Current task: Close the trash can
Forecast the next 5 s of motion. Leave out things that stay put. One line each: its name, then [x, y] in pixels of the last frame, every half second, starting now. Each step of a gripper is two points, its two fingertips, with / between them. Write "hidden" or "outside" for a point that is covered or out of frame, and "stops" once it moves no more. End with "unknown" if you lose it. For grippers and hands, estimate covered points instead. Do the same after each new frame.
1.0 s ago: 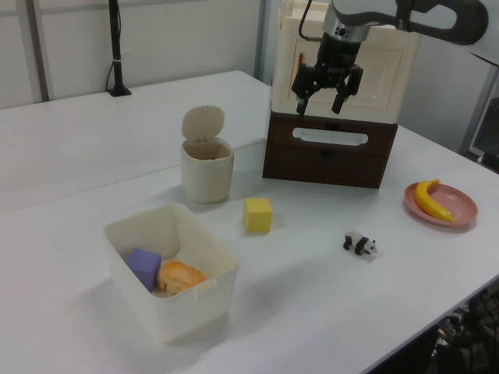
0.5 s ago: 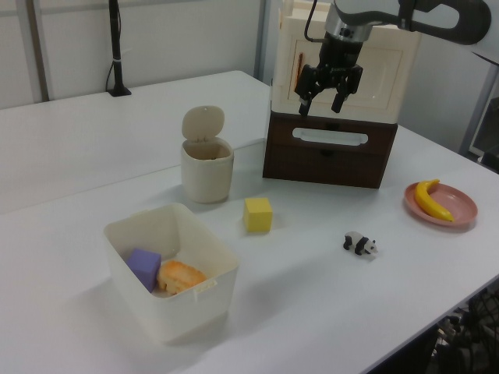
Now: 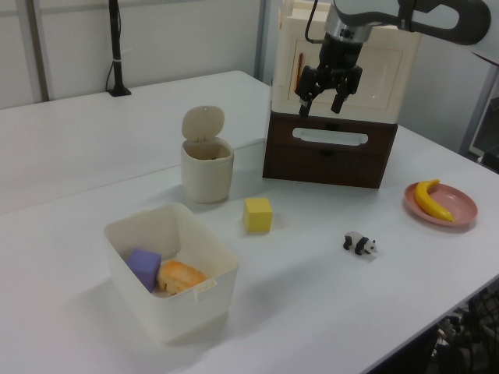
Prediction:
gripper: [334, 112]/[304, 115] [323, 118]/[309, 119] [314, 119]/[314, 119] [273, 105]/[272, 105] [240, 95]/[240, 95] [229, 88]/[228, 88] [226, 78]/[226, 78] [223, 68]/[223, 68] [208, 80]/[208, 80] [203, 91]/[203, 91] [203, 97]/[203, 97]

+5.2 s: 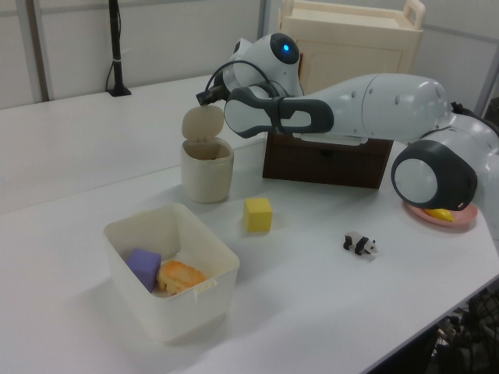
small cream lidded trash can: [207, 157] [205, 159] [214, 165] [214, 164] [214, 165] [214, 169] stops
gripper: [203, 102]/[202, 103] [199, 120]/[199, 120] [202, 119]/[202, 119] [205, 116]/[204, 117] [214, 114]/[214, 114] [219, 129]/[219, 129] [225, 147]/[225, 147] [228, 145]/[227, 145] [256, 112]/[248, 116] [338, 125]/[308, 136] [359, 113]/[325, 119]

